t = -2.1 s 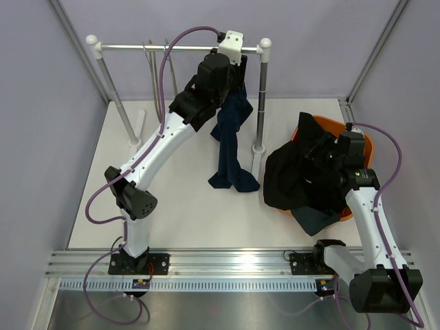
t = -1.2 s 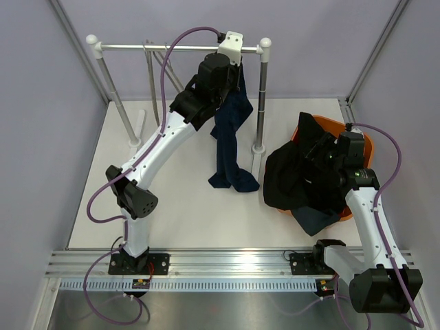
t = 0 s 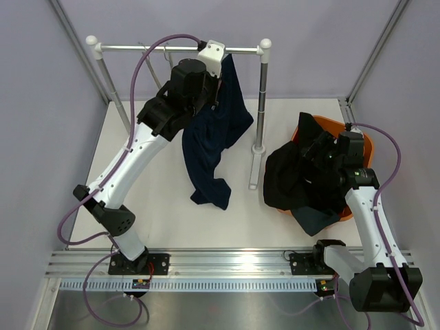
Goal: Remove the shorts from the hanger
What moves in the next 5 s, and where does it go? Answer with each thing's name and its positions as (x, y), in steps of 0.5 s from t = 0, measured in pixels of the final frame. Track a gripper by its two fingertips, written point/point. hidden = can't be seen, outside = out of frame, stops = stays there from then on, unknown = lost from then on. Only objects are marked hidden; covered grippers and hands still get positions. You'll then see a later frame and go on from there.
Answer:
navy blue shorts: (214, 132) (202, 146) (198, 171) (196, 176) (195, 180) (192, 182) (193, 183) (194, 192) (200, 202) (236, 182) (356, 129)
pink hanger: (216, 95) (205, 110) (204, 144) (204, 150) (204, 152) (203, 150) (203, 146) (202, 137) (203, 122) (200, 100) (195, 120)
robot's left gripper: (214, 84)/(214, 84) (204, 101)/(205, 101) (206, 135)/(206, 136) (209, 143)/(209, 143) (209, 148)/(209, 148) (198, 151)/(198, 152) (196, 157)/(196, 157) (192, 154)/(193, 154) (200, 124)/(200, 124) (197, 103)/(197, 103) (192, 123)/(193, 123)
robot's right gripper: (302, 150)/(318, 162) (306, 138)/(325, 149) (250, 145)/(273, 145) (221, 154)/(244, 151) (219, 146)/(230, 145) (232, 129)/(232, 129) (244, 123)/(244, 123) (246, 131)/(246, 131) (206, 180)/(206, 180) (272, 115)/(272, 115) outside

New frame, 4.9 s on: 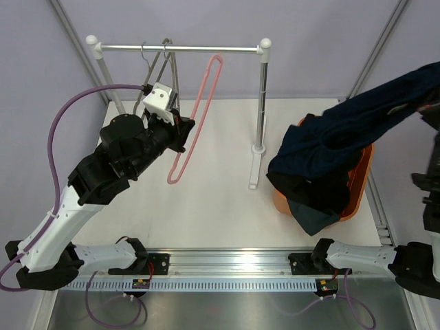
navy blue shorts: (351, 125) (394, 161) (341, 153) (328, 166) (322, 176) stops
pink hanger: (195, 120) (195, 126) (194, 132) (200, 132) (206, 124) (204, 98) (205, 83) (208, 71) (212, 69) stops
robot's left gripper: (193, 121)/(193, 121) (193, 127)/(194, 127) (192, 133)/(192, 133) (195, 135)/(195, 135) (205, 119)/(206, 119) (205, 88)/(205, 89) (204, 75)/(204, 75) (205, 63)/(206, 63) (209, 64)/(210, 64) (211, 63)/(212, 63) (213, 65)/(213, 65)
robot's right gripper: outside outside (398, 55)/(398, 55) (330, 144)/(340, 150) (315, 144)/(335, 161) (307, 144)/(327, 158) (301, 145)/(322, 156) (299, 146)/(320, 156) stops

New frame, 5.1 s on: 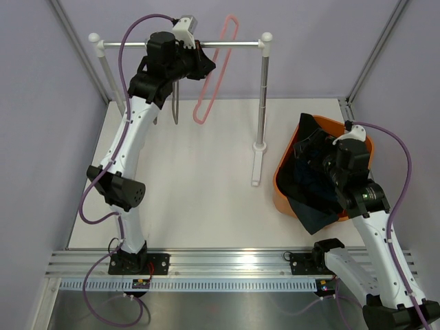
pink hanger: (215, 69) (213, 82) (210, 106) (213, 143) (209, 161) (208, 163) (206, 164) (205, 158) (205, 152) (205, 121) (202, 100)
robot's left gripper: (213, 65)/(213, 65) (214, 72)/(214, 72) (210, 97)/(210, 97) (214, 142)/(214, 142) (211, 157)/(211, 157) (212, 160)/(212, 160) (210, 156)/(211, 156) (210, 154)/(210, 154) (210, 148)/(210, 148) (209, 111)/(210, 111) (206, 88)/(207, 88)
robot's right gripper: (296, 144)/(317, 154) (293, 146)/(314, 155) (281, 144)/(302, 149) (264, 136)/(285, 139) (251, 132)/(272, 136) (248, 130)/(269, 134) (251, 135)/(271, 139) (251, 139)/(270, 143) (253, 133)/(274, 136) (267, 137)/(287, 138) (276, 145)/(298, 146)

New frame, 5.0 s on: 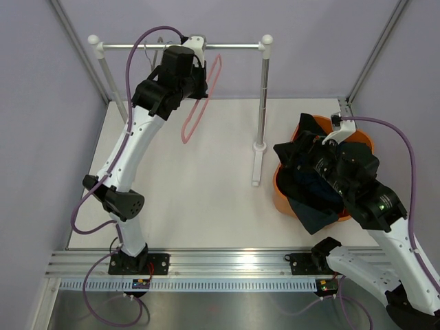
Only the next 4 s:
pink hanger: (201, 98) (203, 94) (204, 84) (206, 72) (206, 73) (206, 73) (202, 79) (198, 84) (199, 84)
robot's left gripper: (206, 86)/(206, 86) (207, 79)/(207, 79) (207, 73)/(207, 73) (207, 62)/(208, 62) (207, 62)/(207, 62) (208, 63)/(209, 63) (205, 63)/(208, 64) (195, 58)/(202, 58) (185, 61)/(196, 63)
robot's right gripper: (276, 145)/(298, 146) (273, 150)/(296, 151) (271, 152)/(295, 153) (271, 153)/(294, 154) (270, 153)/(294, 154) (270, 154)/(294, 155) (270, 155)/(293, 155) (270, 155)/(294, 156) (275, 155)/(298, 157)

